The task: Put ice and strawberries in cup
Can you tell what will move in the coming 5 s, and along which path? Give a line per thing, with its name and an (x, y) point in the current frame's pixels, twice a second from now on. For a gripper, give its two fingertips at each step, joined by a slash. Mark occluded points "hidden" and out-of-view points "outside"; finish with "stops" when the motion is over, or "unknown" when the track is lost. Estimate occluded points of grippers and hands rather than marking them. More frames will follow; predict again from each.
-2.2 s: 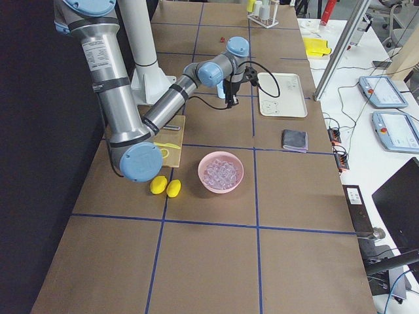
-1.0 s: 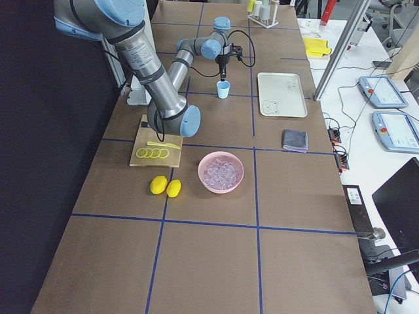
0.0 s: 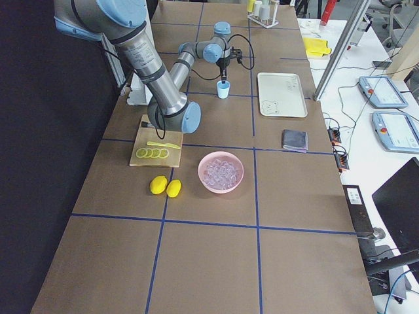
robot's left gripper: outside outside outside/(238, 5) (233, 10)/(234, 16) (228, 21)/(229, 27) (225, 27)/(227, 34) (224, 32)/(225, 39) (223, 35)/(224, 41) (222, 36)/(224, 41) (222, 38)/(223, 41) (221, 36)/(221, 39)
robot's right gripper: (223, 80)/(223, 83) (222, 75)/(223, 84) (224, 73)/(225, 84) (229, 81)/(231, 93) (235, 89)/(238, 102) stops

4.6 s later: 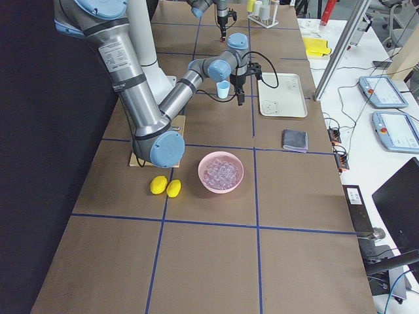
red strawberry: (223, 40) (224, 37) (226, 33) (227, 42) (228, 55) (228, 66) (226, 74) hidden hidden hidden hidden
robot's left gripper: (222, 38)/(223, 40) (221, 36)/(221, 38) (224, 31)/(225, 33) (229, 38)/(230, 40) (226, 52)/(228, 54) (229, 67)/(231, 69) (226, 76)/(229, 77) (223, 80)/(226, 82) (222, 78)/(227, 83) (223, 74)/(229, 79) (227, 54)/(232, 60)
robot's right gripper: (236, 92)/(240, 105) (235, 91)/(239, 104) (236, 96)/(240, 109) (241, 114)/(247, 128) (245, 133)/(253, 148) (245, 144)/(253, 161) (241, 149)/(249, 167) (241, 151)/(248, 169) (241, 151)/(249, 169) (242, 151)/(250, 169) (242, 154)/(249, 173)

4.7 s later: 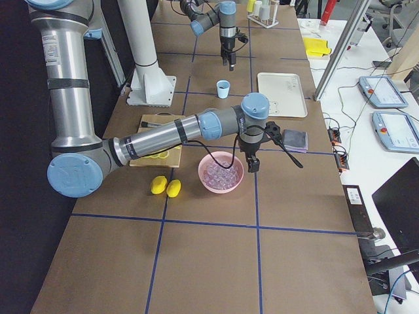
robot's left gripper: (225, 66)/(230, 71) (231, 45)/(235, 51) (237, 25)/(239, 32) (239, 6)/(239, 14) outside outside outside stops
robot's right gripper: (243, 152)/(250, 171) (242, 159)/(248, 179) (241, 166)/(246, 186) (239, 169)/(244, 190) (237, 175)/(240, 196) (237, 182)/(239, 204) (237, 190)/(239, 213) (237, 191)/(238, 215) (236, 201)/(238, 225) (234, 207)/(236, 231) (234, 207)/(235, 231)

